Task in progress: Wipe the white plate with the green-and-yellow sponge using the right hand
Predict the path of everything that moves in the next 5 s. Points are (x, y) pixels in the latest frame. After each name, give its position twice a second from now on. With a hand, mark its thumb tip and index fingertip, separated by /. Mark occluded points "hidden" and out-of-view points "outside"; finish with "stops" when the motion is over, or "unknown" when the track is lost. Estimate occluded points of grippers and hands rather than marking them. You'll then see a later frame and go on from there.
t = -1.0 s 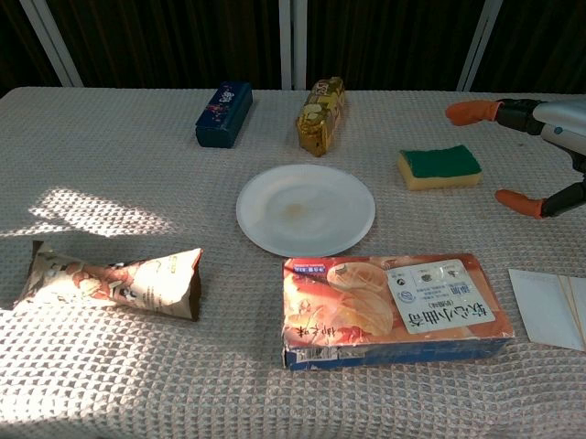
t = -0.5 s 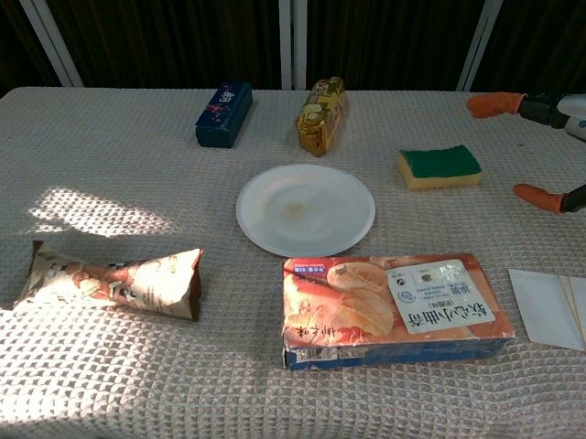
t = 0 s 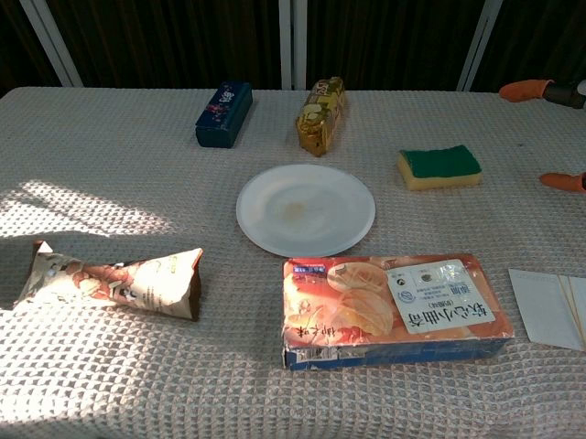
green-and-yellow sponge: (439, 168) (439, 168) (439, 168) (440, 167) (426, 155) (368, 166) (317, 184) (309, 175) (313, 182) (307, 174) (277, 198)
white plate: (306, 210) (306, 210) (306, 210) (306, 210) (306, 210) (306, 210) (305, 210) (305, 210) (304, 210) (299, 213) (277, 227)
right robot hand: (541, 178)/(501, 92) (452, 174)/(409, 120) (456, 176)/(415, 135) (457, 177)/(422, 146) (443, 165)/(409, 140) (388, 166)/(351, 149) (341, 178)/(301, 169) (333, 170)/(294, 162) (336, 180)/(299, 171) (330, 174)/(292, 163) (301, 198)/(261, 187)

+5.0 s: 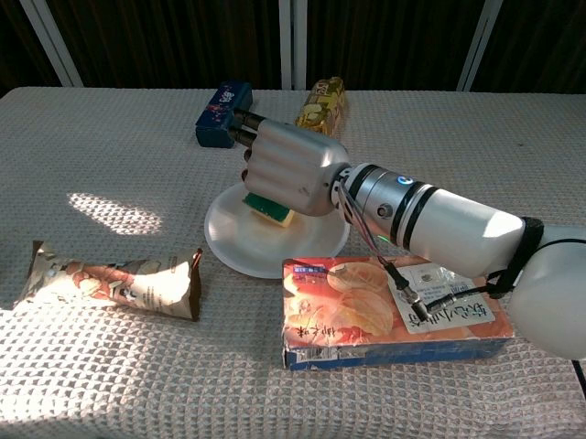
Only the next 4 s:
green-and-yellow sponge: (277, 198) (282, 197) (267, 207) (272, 203) (275, 192) (329, 162) (390, 148) (398, 157) (398, 157)
right robot hand: (301, 198)/(261, 187) (306, 197)/(266, 186) (291, 206)/(251, 195) (296, 203)/(258, 192) (299, 192)/(260, 179) (354, 163)/(316, 145) (427, 145)/(383, 108) (452, 146)/(401, 90) outside

